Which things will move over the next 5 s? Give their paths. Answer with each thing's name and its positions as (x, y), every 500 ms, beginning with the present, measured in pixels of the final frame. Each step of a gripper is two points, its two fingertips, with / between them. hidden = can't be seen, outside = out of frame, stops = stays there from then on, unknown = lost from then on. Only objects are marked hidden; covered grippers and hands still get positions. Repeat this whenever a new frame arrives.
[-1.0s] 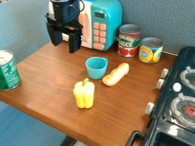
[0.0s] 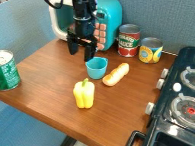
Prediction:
blue plastic cup: (97, 68) (97, 68) (96, 68) (97, 68) (90, 63) (81, 55) (67, 50) (58, 54) (56, 59) (52, 62) (52, 63)
black robot gripper: (73, 54)/(88, 60) (76, 57)/(91, 64) (79, 62)/(95, 68) (84, 66)/(94, 69) (77, 60)/(84, 62) (68, 53)/(73, 54) (54, 49)/(59, 49) (46, 53)/(51, 53) (43, 60)/(49, 59) (38, 61)/(46, 60) (30, 50)/(50, 48)

